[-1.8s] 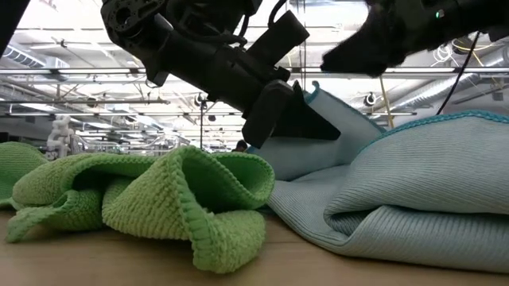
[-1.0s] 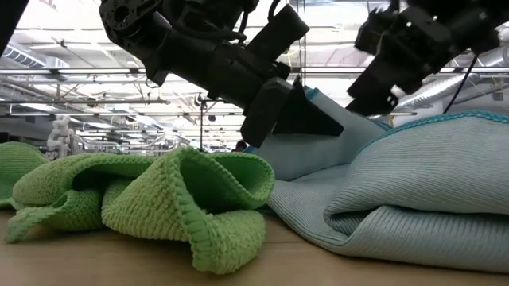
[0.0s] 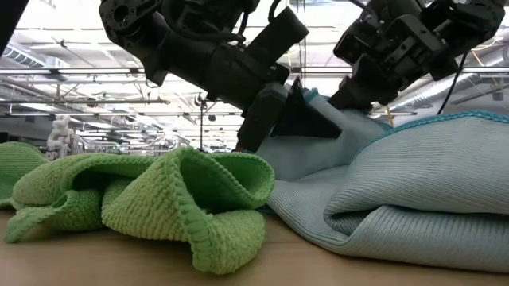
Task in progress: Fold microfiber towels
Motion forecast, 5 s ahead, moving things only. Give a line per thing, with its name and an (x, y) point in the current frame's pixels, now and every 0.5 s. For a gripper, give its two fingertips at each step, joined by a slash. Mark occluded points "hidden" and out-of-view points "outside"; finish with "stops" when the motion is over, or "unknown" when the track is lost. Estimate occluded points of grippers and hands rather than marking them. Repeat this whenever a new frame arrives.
light blue microfiber towel: (312, 148) (317, 145) (317, 143) (315, 141) (314, 141) (301, 124) (300, 124) (288, 112) (270, 91) (269, 100) (250, 103)
robot's left gripper: (337, 132)/(338, 133) (320, 129)/(326, 136) (320, 89)/(338, 81) (327, 85)/(338, 79) (335, 71)/(336, 71) (327, 35)/(327, 35) (325, 42)/(325, 42) (300, 23)/(301, 22) outside (243, 23)/(243, 23) (236, 16)/(236, 16)
robot's right gripper: (324, 105)/(324, 106) (334, 94)/(334, 94) (335, 86)/(335, 86) (333, 83)/(333, 83) (334, 82)/(334, 82) (379, 95)/(364, 95) (393, 118)/(376, 115) (349, 61)/(349, 61) (317, 0)/(317, 0) (301, 14)/(301, 14) (288, 13)/(288, 13)

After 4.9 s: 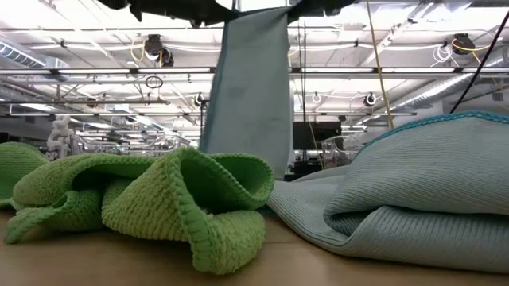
light blue microfiber towel: (248, 102) (258, 111) (265, 112) (266, 131) (264, 153) (264, 164) hidden hidden hidden hidden hidden
robot's left gripper: (236, 19)/(237, 19) (234, 46)/(234, 46) (221, 56)/(221, 56) (224, 77)/(224, 76) (230, 125)/(230, 125) (232, 148)/(232, 148) (229, 146)/(231, 149) (244, 134)/(247, 134) (240, 160)/(253, 157) (238, 177)/(254, 173) (241, 186)/(252, 183)
robot's right gripper: (289, 13)/(289, 13) (296, 36)/(296, 36) (316, 36)/(316, 36) (311, 67)/(311, 67) (307, 118)/(307, 118) (304, 134)/(304, 134) (302, 132)/(306, 130) (309, 135)/(316, 134) (309, 134)/(314, 129) (309, 123)/(313, 118) (308, 120)/(312, 117)

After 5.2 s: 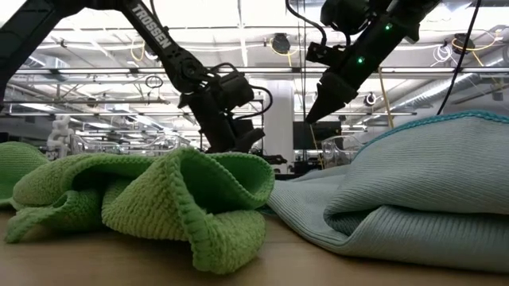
light blue microfiber towel: hidden (270, 181) (270, 173) (270, 168) (270, 165) (270, 165) (270, 162) (254, 143) (264, 149) (266, 147) (264, 155)
robot's left gripper: (245, 185)/(249, 184) (252, 161)/(252, 161) (259, 148)/(260, 148) (262, 132)/(262, 131) (262, 129)/(263, 129) (262, 128)/(263, 128) (254, 132)/(255, 132) (235, 88)/(236, 88) (228, 118)/(228, 118) (229, 103)/(230, 103) (227, 132)/(228, 132)
robot's right gripper: (308, 120)/(312, 117) (313, 132)/(317, 128) (302, 127)/(307, 130) (307, 145)/(307, 144) (309, 154)/(308, 154) (313, 160)/(313, 160) (307, 135)/(307, 135) (303, 114)/(303, 114) (308, 93)/(308, 93) (306, 108)/(306, 108) (304, 112)/(304, 112)

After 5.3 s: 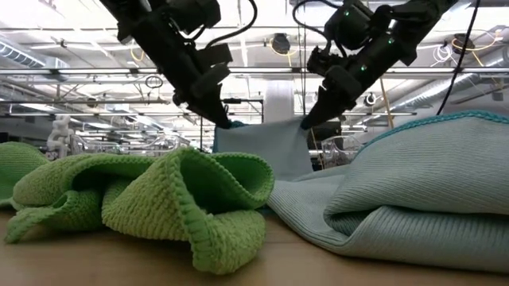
light blue microfiber towel: (263, 160) (263, 161) (273, 180) (274, 184) (274, 184) (274, 184) (274, 184) (272, 183) (265, 176) (256, 167) (256, 167)
robot's left gripper: (227, 129)/(228, 129) (226, 135)/(227, 135) (223, 132)/(229, 133) (226, 133)/(233, 133) (226, 125)/(226, 128) (224, 165)/(219, 176) (225, 185)/(219, 197) (216, 192)/(216, 193) (226, 145)/(226, 145) stops
robot's right gripper: (303, 126)/(303, 126) (301, 127)/(301, 127) (300, 126)/(303, 127) (301, 127)/(305, 130) (300, 114)/(300, 120) (301, 113)/(301, 119) (300, 113)/(301, 119) (301, 113)/(301, 118) (309, 131)/(305, 130) (292, 159)/(293, 155) (289, 178)/(293, 171)

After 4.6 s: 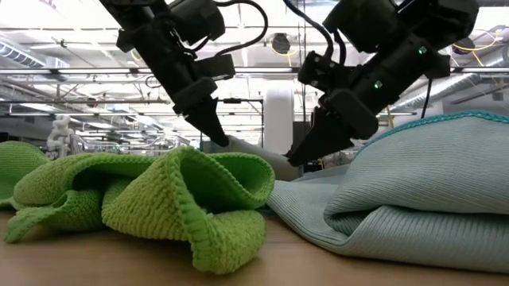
light blue microfiber towel: (256, 167) (256, 167) (256, 162) (262, 154) (262, 157) (264, 156) (269, 183) (269, 183) (269, 183) (269, 183) (269, 178)
robot's left gripper: (225, 145)/(225, 145) (226, 144)/(226, 144) (219, 144)/(219, 144) (235, 127)/(235, 127) (236, 134)/(236, 134) (241, 127)/(242, 128) (239, 127)/(245, 128) (232, 135)/(237, 136) (241, 151)/(241, 154) (236, 173)/(236, 174) (228, 179)/(228, 179)
robot's right gripper: (290, 164)/(293, 160) (286, 174)/(290, 169) (295, 148)/(295, 148) (305, 144)/(305, 144) (305, 149)/(305, 149) (304, 148)/(306, 148) (302, 147)/(306, 147) (305, 146)/(304, 143) (319, 159)/(315, 154) (339, 172)/(332, 165) (338, 171)/(331, 165)

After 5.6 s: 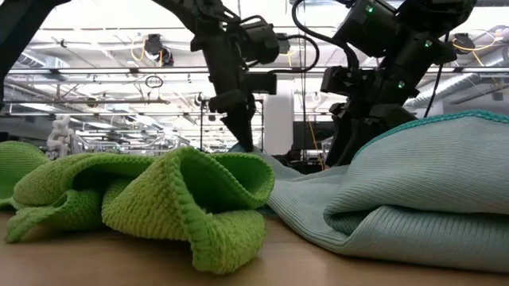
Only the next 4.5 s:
light blue microfiber towel: (269, 173) (269, 173) (269, 173) (268, 173) (264, 170) (261, 168) (262, 164) (277, 159) (280, 162) (283, 175)
robot's left gripper: (249, 150)/(249, 150) (265, 145)/(265, 145) (258, 148)/(258, 148) (251, 151)/(251, 151) (238, 151)/(238, 152) (241, 141)/(241, 141) (259, 133)/(259, 133) (278, 128)/(277, 128) (285, 136)/(285, 136) (282, 137)/(281, 138)
robot's right gripper: (338, 169)/(330, 163) (324, 163)/(323, 158) (306, 153)/(307, 152) (304, 180)/(304, 180) (275, 192)/(275, 192) (290, 170)/(290, 170) (288, 190)/(289, 190) (287, 190)/(287, 190) (294, 170)/(294, 170) (329, 160)/(329, 160)

